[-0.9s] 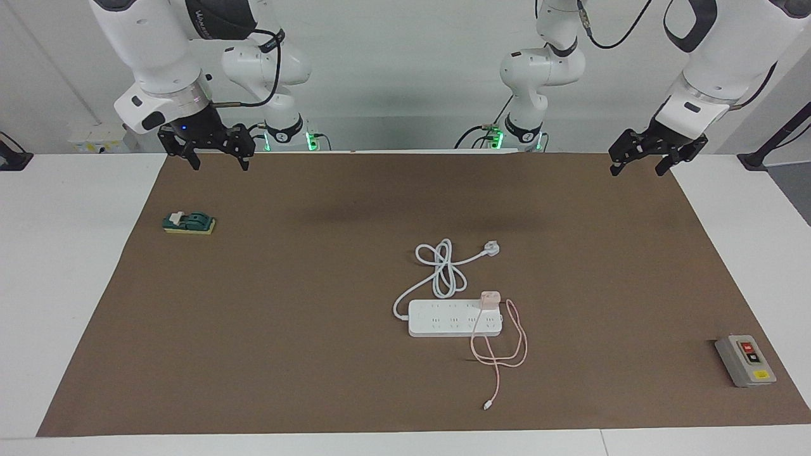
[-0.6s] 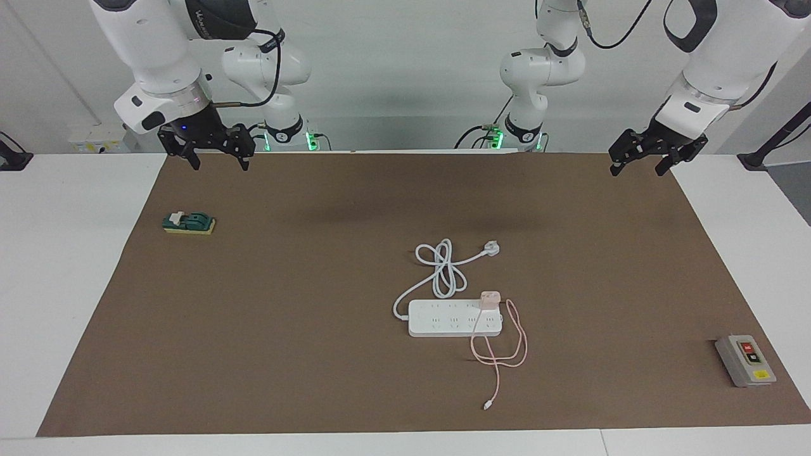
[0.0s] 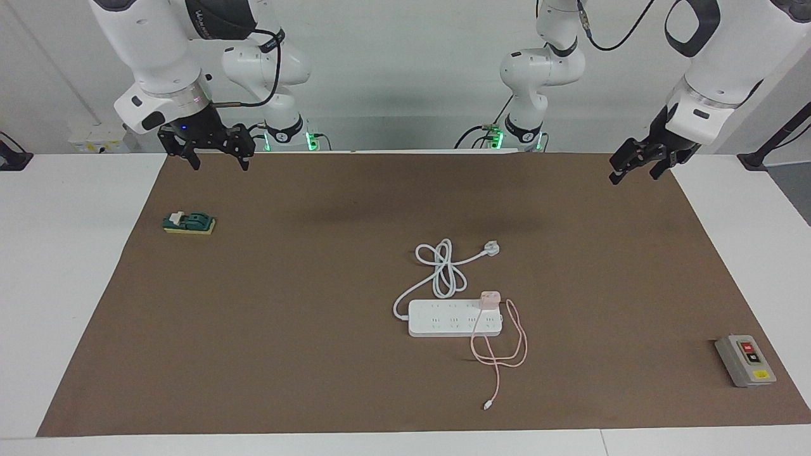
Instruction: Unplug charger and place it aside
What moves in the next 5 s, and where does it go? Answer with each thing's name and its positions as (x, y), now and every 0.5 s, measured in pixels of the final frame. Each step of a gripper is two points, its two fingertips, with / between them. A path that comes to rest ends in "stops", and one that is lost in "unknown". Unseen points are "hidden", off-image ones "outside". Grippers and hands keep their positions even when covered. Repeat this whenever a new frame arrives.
pink charger with cable: (490, 299) (490, 299) (490, 299) (490, 299) (490, 299) (490, 299) (490, 299) (490, 299) (490, 299) (500, 293) (567, 263)
robot's left gripper: (617, 180)/(654, 175) (610, 209)/(627, 187) (566, 265)/(565, 232) (534, 311)/(524, 276) (513, 329)/(502, 295) (508, 324)/(499, 290) (495, 319)/(489, 286) (493, 313)/(491, 296) (493, 309)/(491, 299) (497, 305)/(496, 295) (565, 275)/(563, 264)
robot's right gripper: (200, 166)/(244, 167) (195, 166)/(240, 167) (245, 173)/(282, 181) (361, 218)/(378, 242) (412, 263)/(416, 297) (426, 292)/(431, 327) (424, 297)/(432, 330) stops

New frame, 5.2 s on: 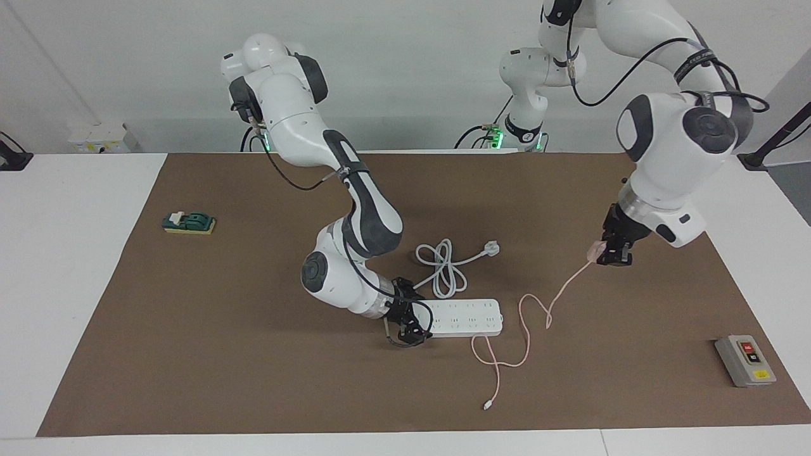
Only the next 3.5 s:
pink charger with cable: (597, 251) (664, 243) (648, 255) (624, 269) stops
robot's left gripper: (597, 263)/(596, 253) (669, 251)/(672, 242) (657, 259)/(670, 239) (656, 232)/(681, 214) (639, 181)/(675, 171) (633, 175)/(672, 170) stops
robot's right gripper: (423, 303)/(429, 335) (424, 293)/(431, 327) (363, 246)/(381, 276) (271, 210)/(309, 217) (206, 182)/(251, 178) (198, 161)/(242, 159) stops

